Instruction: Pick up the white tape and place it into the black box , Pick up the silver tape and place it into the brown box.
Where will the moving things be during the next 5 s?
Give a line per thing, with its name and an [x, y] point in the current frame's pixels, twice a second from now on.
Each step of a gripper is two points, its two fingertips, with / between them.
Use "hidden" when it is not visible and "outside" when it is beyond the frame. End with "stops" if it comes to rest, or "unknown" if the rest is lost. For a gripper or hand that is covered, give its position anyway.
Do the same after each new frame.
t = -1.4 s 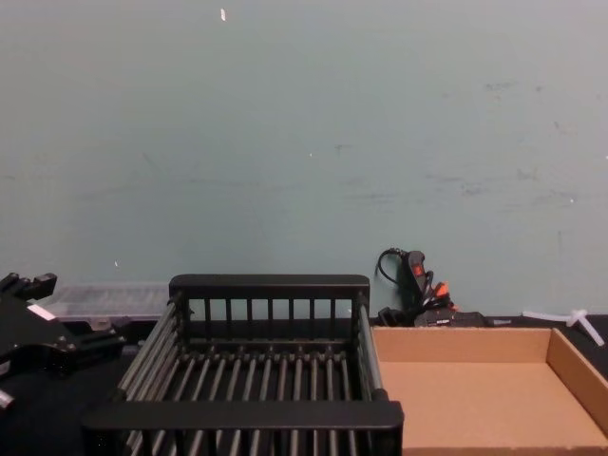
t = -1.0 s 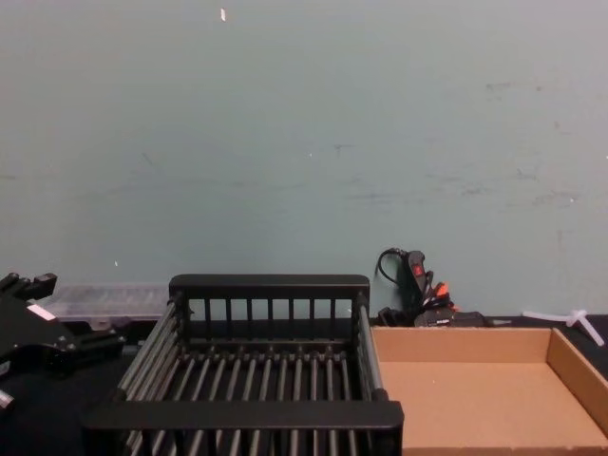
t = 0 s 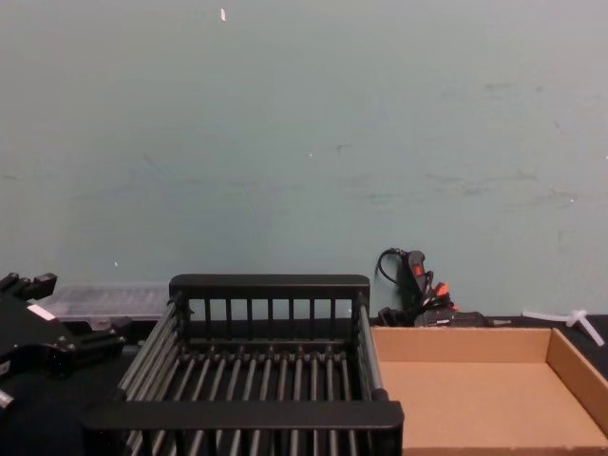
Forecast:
silver tape roll: hidden hidden hidden hidden [559, 454] [542, 376] [522, 323] [505, 338] [489, 353] [482, 366] [483, 375]
right gripper: outside outside outside outside [570, 427]/[586, 414] [554, 344]/[569, 334] [533, 296]/[548, 288] [515, 314]/[530, 307] [498, 331]/[511, 326] [489, 344]/[503, 339] [481, 350]/[506, 341]

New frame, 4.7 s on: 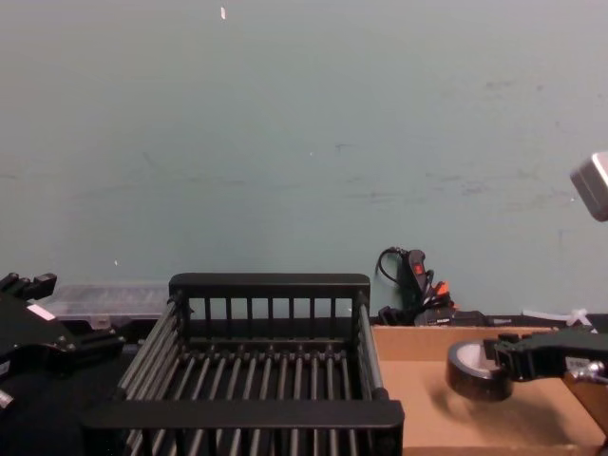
silver tape roll: [480, 370] [485, 379] [491, 387] [496, 395] stops
right gripper: [486, 349]/[501, 343] [478, 351]/[509, 340] [469, 352]/[518, 337] [461, 354]/[526, 333] [464, 338]/[529, 316] [471, 332]/[534, 304] [477, 394]/[535, 346] [485, 433]/[541, 415] [489, 454]/[545, 454] outside outside

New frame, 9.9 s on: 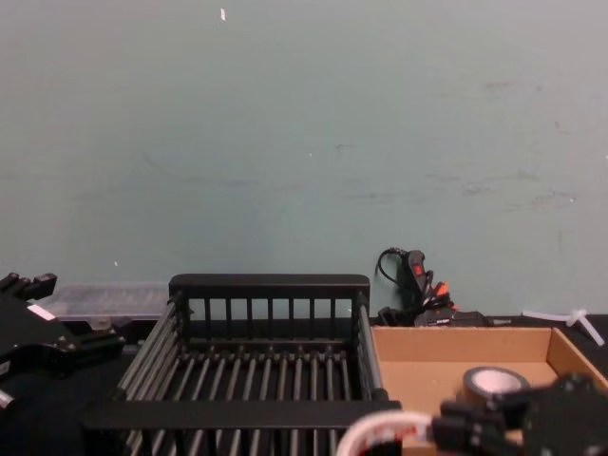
white tape roll: [405, 454] [380, 387] [355, 319] [314, 304] [289, 343] [289, 388] [291, 409] stops
right gripper: [433, 432]/[445, 414] [406, 361]/[417, 346] [378, 289]/[389, 278] [335, 276]/[347, 268] [312, 315]/[323, 307] [305, 325]/[321, 315] [292, 332]/[330, 308] [280, 338]/[340, 302] [305, 300]/[369, 267] [338, 252]/[403, 223] [446, 262]/[513, 237]

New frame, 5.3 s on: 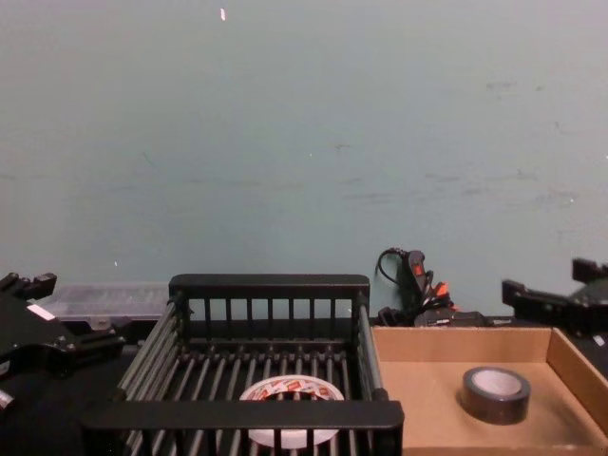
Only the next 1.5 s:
right gripper: [506, 293]/[576, 270] [525, 333]/[599, 312] stops

